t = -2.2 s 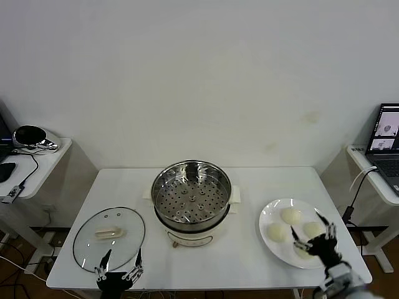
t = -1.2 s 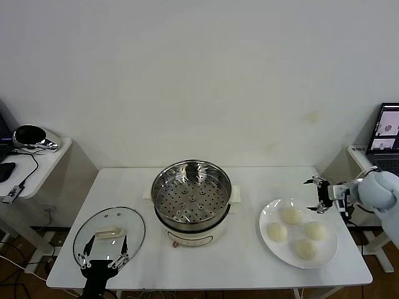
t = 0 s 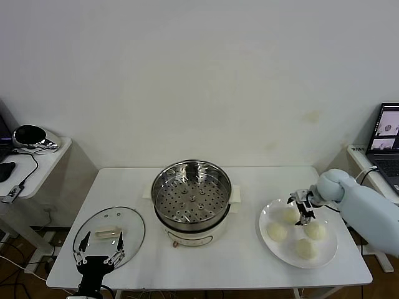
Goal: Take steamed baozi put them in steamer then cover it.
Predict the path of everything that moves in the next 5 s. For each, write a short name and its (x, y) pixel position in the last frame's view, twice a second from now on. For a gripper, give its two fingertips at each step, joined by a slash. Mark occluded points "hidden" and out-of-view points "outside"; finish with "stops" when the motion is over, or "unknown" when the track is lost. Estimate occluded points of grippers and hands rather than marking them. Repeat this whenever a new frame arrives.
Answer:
white baozi: (291, 216) (278, 195) (265, 174) (252, 154) (205, 157) (188, 169) (190, 177) stops
robot's left gripper: (91, 233)/(122, 233) (90, 233)/(121, 233) (90, 232)/(121, 232) (90, 231)/(121, 231) (83, 228)/(115, 227) (79, 228)/(111, 226) (79, 227)/(111, 226) (78, 225)/(111, 223) (82, 222)/(114, 221) (86, 222)/(118, 221) (85, 224)/(118, 223)
robot's right gripper: (290, 206)/(296, 226) (291, 208)/(295, 222) (288, 184)/(292, 198) (243, 147)/(250, 161) (192, 153)/(204, 164) (183, 168)/(197, 175) (184, 176)/(200, 181) (187, 163)/(207, 172) (236, 152)/(251, 172) (279, 186)/(289, 210) (283, 209)/(292, 233)

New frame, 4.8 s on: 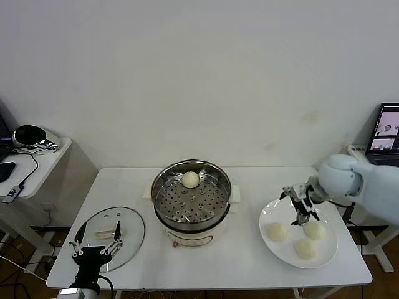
white baozi: (277, 232) (277, 232) (277, 232) (273, 213) (269, 190) (234, 166) (188, 174) (170, 187) (170, 190) (169, 193) (169, 196)
robot's left gripper: (87, 223)/(119, 223) (84, 225)/(116, 224) (84, 226)/(116, 225) (85, 225)/(117, 224) (87, 222)/(119, 221) (86, 217)/(118, 216) (81, 215)/(114, 213) (79, 215)/(112, 212) (79, 215)/(112, 212) (80, 214)/(114, 212) (86, 217)/(119, 216)
robot's right gripper: (283, 203)/(293, 227) (283, 215)/(291, 238) (278, 220)/(285, 242) (278, 221)/(283, 236) (271, 184)/(276, 200) (230, 159)/(235, 176) (187, 168)/(191, 184) (173, 180)/(175, 196) (173, 180)/(176, 202) (216, 164)/(224, 186) (278, 188)/(289, 212)

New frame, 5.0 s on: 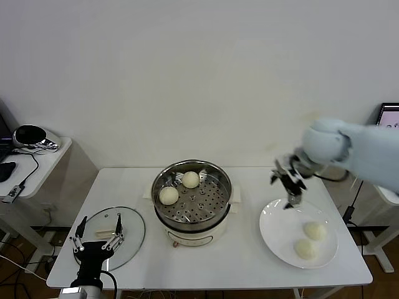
white baozi: (305, 249) (305, 249) (305, 249) (305, 248) (305, 245) (291, 223) (258, 178) (213, 179) (191, 198) (187, 211) (187, 211)
robot's left gripper: (86, 217)/(119, 216) (92, 224)/(124, 223) (89, 225)/(122, 224) (88, 225)/(121, 224) (88, 225)/(121, 223) (88, 223)/(121, 222) (85, 221)/(118, 220) (79, 218)/(113, 216) (78, 218)/(112, 216) (79, 219)/(113, 216) (81, 215)/(115, 213)
robot's right gripper: (278, 188)/(289, 212) (305, 221)/(317, 246) (310, 237)/(322, 262) (305, 237)/(315, 261) (304, 241)/(310, 257) (297, 216)/(302, 233) (258, 165)/(264, 182) (201, 172)/(214, 186) (182, 200)/(199, 207) (179, 207)/(202, 213) (201, 180)/(223, 192)

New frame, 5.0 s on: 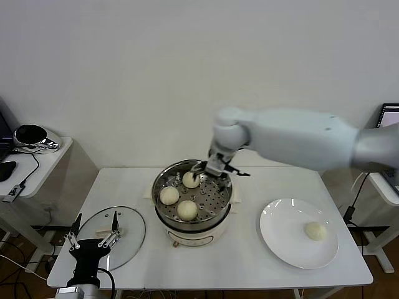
white baozi: (315, 230) (315, 230) (315, 230) (315, 230) (314, 229) (310, 222) (296, 203) (248, 172) (209, 176) (208, 187) (208, 193)
robot's left gripper: (81, 215)/(115, 213) (89, 214)/(122, 213) (91, 216)/(124, 215) (90, 218)/(123, 218) (88, 220)/(121, 219) (88, 219)/(121, 218) (92, 218)/(125, 217) (91, 217)/(123, 216) stops
robot's right gripper: (201, 180)/(223, 192) (263, 173)/(277, 196) (310, 203)/(318, 227) (324, 215)/(329, 238) (318, 219)/(321, 240) (315, 221)/(317, 236) (300, 195)/(302, 211) (247, 160)/(249, 178) (211, 170)/(213, 187) (213, 180)/(214, 196) (213, 180)/(215, 201)

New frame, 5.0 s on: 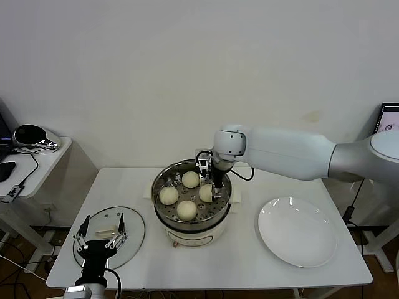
glass lid with cream handle: (109, 239) (109, 239) (109, 239) (109, 239) (109, 239) (109, 239) (109, 239) (109, 239) (107, 238) (102, 233) (92, 213)
robot's left gripper: (90, 216)/(122, 215) (89, 214)/(121, 212) (84, 218)/(117, 215) (65, 227)/(97, 232) (75, 238)/(89, 253) (94, 233)/(100, 249) (105, 222)/(108, 238) (104, 208)/(107, 224) (103, 213)/(106, 222) (102, 215)/(103, 216) (88, 198)/(89, 200)
robot's right gripper: (213, 180)/(215, 201) (213, 164)/(214, 187) (215, 146)/(204, 170) (251, 131)/(228, 148) (323, 176)/(295, 182) (349, 197)/(318, 198) (356, 208)/(323, 209) (355, 212)/(323, 213) (354, 213)/(322, 214) (351, 211)/(319, 212) (346, 211)/(314, 213)

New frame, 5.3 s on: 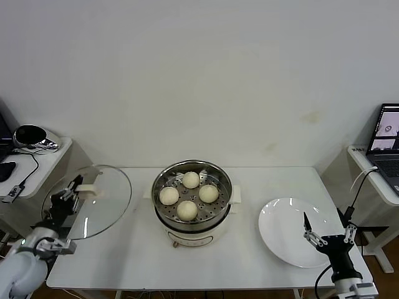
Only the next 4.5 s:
glass lid with cream handle: (87, 201) (126, 192) (167, 189) (189, 190) (192, 191) stops
robot's left gripper: (82, 177)/(83, 179) (121, 169)/(122, 171) (163, 162)/(164, 164) (188, 164)/(188, 165) (191, 164)/(191, 166) (190, 167)/(190, 169) (190, 167)/(190, 171) (182, 166)/(186, 182) (153, 177)/(173, 195) (122, 230)/(152, 236)
robot's right gripper: (341, 211)/(309, 214) (333, 212)/(302, 215) (329, 215)/(299, 217) (324, 216)/(294, 218) (323, 216)/(293, 218) (322, 217)/(292, 219) (321, 217)/(291, 219) (319, 217)/(290, 220) (315, 219)/(286, 223) (297, 233)/(270, 238)

